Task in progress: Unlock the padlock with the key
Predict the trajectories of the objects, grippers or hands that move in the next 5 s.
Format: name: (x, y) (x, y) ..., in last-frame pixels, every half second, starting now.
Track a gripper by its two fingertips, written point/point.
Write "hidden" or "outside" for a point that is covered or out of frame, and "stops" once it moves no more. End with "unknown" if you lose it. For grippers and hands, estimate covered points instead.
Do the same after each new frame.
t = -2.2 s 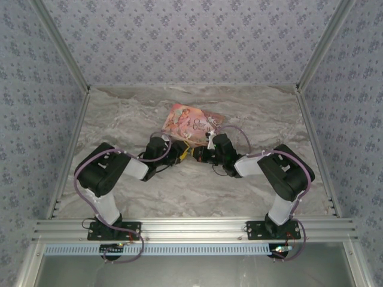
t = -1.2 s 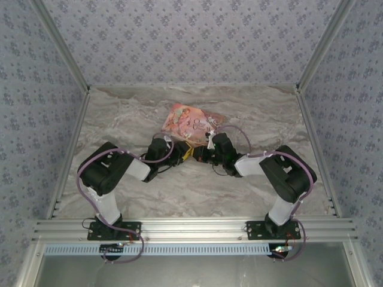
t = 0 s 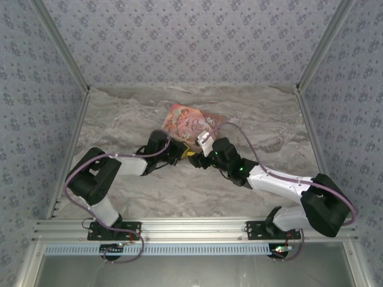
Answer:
small teal padlock: hidden hidden hidden hidden hidden hidden hidden hidden (189, 148) (193, 148) (197, 147)
robot's left gripper: (187, 150)/(188, 149) (187, 151)/(188, 149) (188, 150)/(189, 149) (189, 150)/(189, 148) (189, 149)/(189, 148) (189, 150)/(189, 148) (189, 150)/(189, 149) (187, 152)/(189, 147) (176, 148)/(180, 137) (159, 130)/(168, 118) (155, 128)/(167, 116)
robot's right gripper: (189, 153)/(200, 144) (193, 162)/(199, 150) (190, 158)/(192, 153) (191, 153)/(193, 150) (191, 151)/(192, 149) (191, 151)/(192, 151) (191, 153)/(191, 153) (190, 154)/(190, 154) (193, 154)/(193, 154) (202, 154)/(203, 154) (209, 153)/(214, 154)

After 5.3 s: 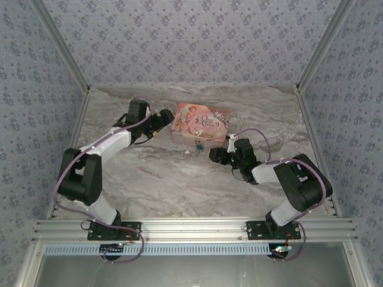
pink illustrated box: (200, 125) (199, 122) (199, 120) (199, 120) (199, 120) (198, 120) (197, 120) (197, 120) (196, 120) (195, 120) (193, 120)
small teal padlock: (199, 146) (200, 144) (200, 141) (200, 141) (200, 141) hidden (198, 142) (198, 141) (199, 141) (200, 140) (202, 138)
small key with ring: (200, 152) (201, 149) hidden hidden hidden hidden (198, 148) (198, 147) (198, 147) (199, 146) (200, 144)
robot's left gripper: (159, 129)/(172, 118) (166, 133)/(178, 124) (166, 136)/(178, 128) (166, 136)/(178, 128) (166, 136)/(178, 128) (166, 136)/(178, 127) (166, 137)/(178, 128) (166, 137)/(177, 128) (165, 138)/(176, 129) (166, 140)/(178, 131) (169, 141)/(180, 132)
robot's right gripper: (210, 151)/(218, 152) (207, 139)/(216, 140) (206, 137)/(214, 137) (200, 148)/(210, 146) (200, 142)/(208, 140) (197, 139)/(203, 137) (198, 139)/(201, 139) (200, 138)/(200, 138) (201, 137)/(202, 137) (203, 136)/(204, 136) (205, 134)/(205, 134)

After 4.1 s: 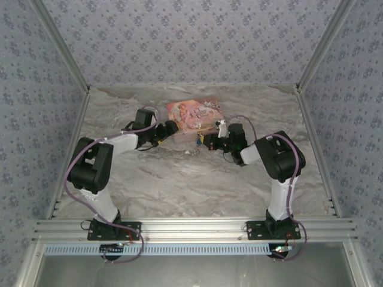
pink illustrated box: (196, 120) (195, 120) (193, 120) (191, 120) (190, 120) (188, 121) (183, 124) (176, 125) stops
small teal padlock: (199, 141) (201, 139) (202, 138) (203, 136) (205, 133) (213, 126) (219, 127) (219, 142) (213, 152) (206, 160) (201, 167)
small key with ring: (198, 147) (200, 145) (201, 144) (201, 143) (202, 140) (210, 132) (217, 133) (219, 148) (213, 158) (206, 167) (202, 174)
robot's left gripper: (165, 139)/(176, 130) (167, 140)/(178, 131) (169, 141)/(181, 132) (170, 144)/(182, 135) (170, 146)/(182, 137) (170, 147)/(181, 138) (163, 150)/(174, 140) (148, 149)/(159, 138) (130, 137)/(146, 128) (122, 127)/(140, 124) (121, 128)/(140, 125)
robot's right gripper: (202, 138)/(202, 138) (204, 136)/(204, 136) (206, 134)/(206, 134) (207, 133)/(207, 133) (207, 129)/(207, 130) (218, 121)/(218, 121) (222, 124)/(222, 124) (222, 139)/(222, 139) (218, 149)/(219, 149) (211, 156)/(212, 156) (197, 164)/(197, 164)

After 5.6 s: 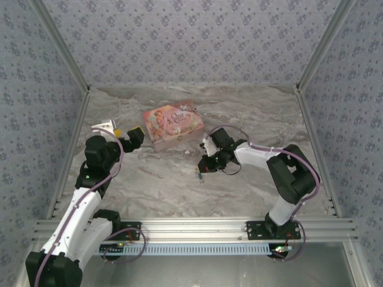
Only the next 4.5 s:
robot's left gripper: (120, 131)/(139, 127) (120, 132)/(139, 128) (120, 133)/(138, 129) (116, 133)/(136, 128) (104, 131)/(126, 127) (102, 140)/(123, 134) (104, 145)/(125, 138) (105, 146)/(126, 141) (105, 143)/(126, 140) (107, 134)/(128, 131)
robot's right gripper: (199, 171)/(199, 171) (203, 169)/(205, 168) (211, 159)/(215, 159) (230, 141)/(245, 141) (262, 138)/(283, 145) (261, 143)/(282, 148) (258, 139)/(279, 142) (257, 137)/(277, 139) stops

